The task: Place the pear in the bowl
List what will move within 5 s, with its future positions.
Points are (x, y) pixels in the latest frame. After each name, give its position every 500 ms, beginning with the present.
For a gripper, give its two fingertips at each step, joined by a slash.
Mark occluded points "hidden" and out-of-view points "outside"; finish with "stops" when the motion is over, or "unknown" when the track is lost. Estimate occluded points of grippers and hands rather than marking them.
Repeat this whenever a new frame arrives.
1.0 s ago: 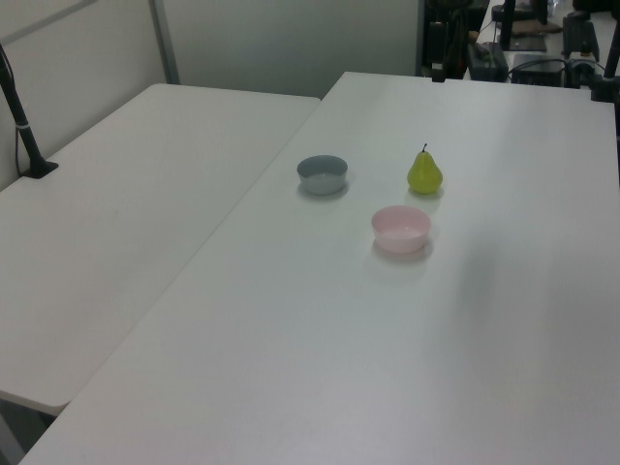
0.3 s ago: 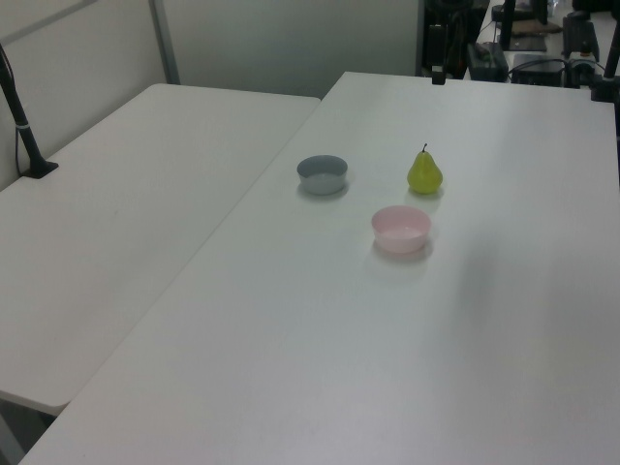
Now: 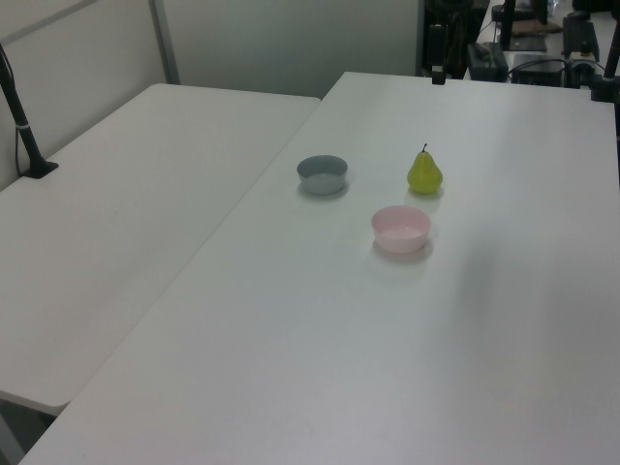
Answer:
green pear: (424, 173) (424, 173) (424, 173) (424, 173) (424, 174) (422, 172) (415, 166) (405, 159) (398, 180) (407, 206) (401, 213)
black robot gripper: (438, 83)/(440, 72) (441, 86)/(443, 75) (435, 111)/(437, 98) (428, 153)/(429, 138) (424, 169)/(426, 156) (422, 168)/(423, 158) (415, 162)/(416, 152) (406, 155)/(408, 145) (399, 176)/(400, 165) (407, 202)/(408, 191) (402, 210)/(403, 199)

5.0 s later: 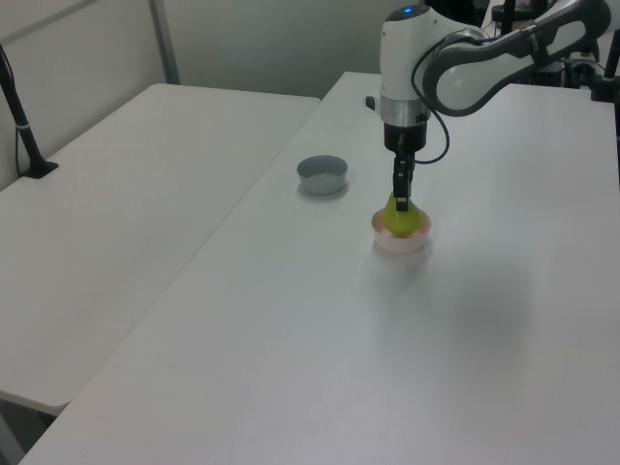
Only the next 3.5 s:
black robot gripper: (402, 209)/(403, 199) (404, 216)/(405, 204) (403, 218)/(405, 201) (402, 200)/(405, 182) (426, 132)/(429, 117) (449, 88)/(451, 77) stops

